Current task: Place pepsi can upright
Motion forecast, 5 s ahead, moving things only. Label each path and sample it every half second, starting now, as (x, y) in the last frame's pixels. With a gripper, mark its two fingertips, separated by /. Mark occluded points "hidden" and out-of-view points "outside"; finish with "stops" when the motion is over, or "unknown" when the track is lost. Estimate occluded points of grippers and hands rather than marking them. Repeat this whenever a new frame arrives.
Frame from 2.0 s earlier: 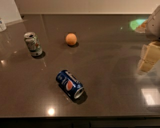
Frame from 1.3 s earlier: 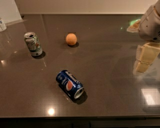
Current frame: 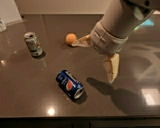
robot gripper: (72, 45)/(110, 83) (56, 56)/(102, 84) (48, 68)/(97, 84) (44, 79)/(94, 84) (44, 85)/(92, 84) (43, 86)/(92, 83) (42, 89)/(91, 80) (44, 92)/(89, 80) (49, 95)/(86, 83) (53, 93)/(82, 84) (57, 91)/(78, 86)

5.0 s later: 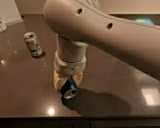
blue Pepsi can: (68, 85) (67, 78) (66, 71) (67, 67) (68, 66) (68, 66) (72, 64) (75, 61) (78, 61) (80, 63) (85, 65)
robot gripper: (57, 91)/(78, 86) (55, 82)/(75, 82) (53, 72)/(75, 79) (55, 67)/(75, 77) (56, 64)/(76, 76) (57, 64)/(76, 76) (61, 61)/(78, 75) (64, 56)/(81, 71) (67, 55)/(83, 70) (70, 56)/(85, 72) (77, 56)/(88, 75)

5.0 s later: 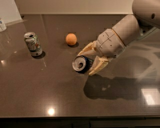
blue Pepsi can: (85, 65) (92, 66) (96, 66) (98, 63) (99, 61) (98, 60) (98, 57) (97, 57) (95, 58) (94, 59) (93, 60)
robot gripper: (77, 56)/(88, 75) (84, 56)/(92, 76) (90, 56)/(94, 75) (95, 52)/(96, 72) (97, 50)/(96, 69) (96, 49)/(95, 67) (97, 46)/(94, 64) (96, 46)/(93, 62) (94, 48)/(90, 62) (94, 49)/(89, 62) (93, 51)/(89, 63)

